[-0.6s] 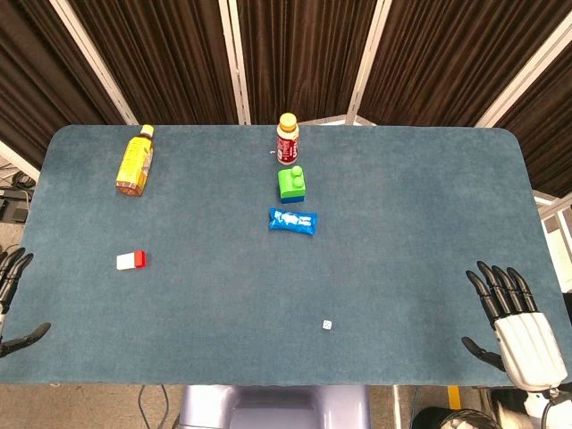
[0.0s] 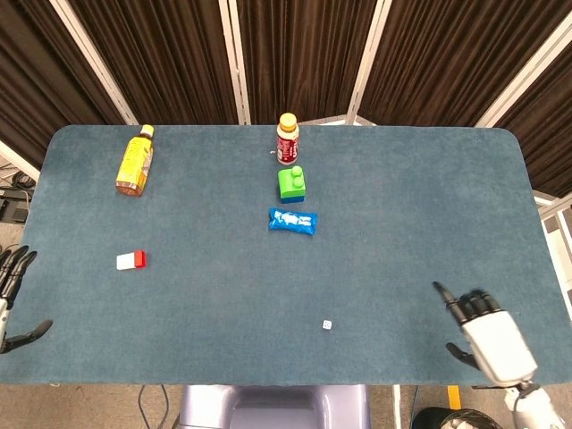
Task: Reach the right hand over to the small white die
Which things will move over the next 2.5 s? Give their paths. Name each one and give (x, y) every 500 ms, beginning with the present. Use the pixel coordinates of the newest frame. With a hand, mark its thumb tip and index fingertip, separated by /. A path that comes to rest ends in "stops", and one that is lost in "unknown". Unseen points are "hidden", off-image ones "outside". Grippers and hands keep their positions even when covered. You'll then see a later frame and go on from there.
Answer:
left robot hand: (52, 322)/(37, 252) (55, 312)/(44, 244) stops
right robot hand: (447, 345)/(434, 283) (405, 347)/(370, 317) (383, 345)/(343, 325) (369, 342)/(329, 325) (367, 341)/(328, 325) (370, 336)/(332, 318)

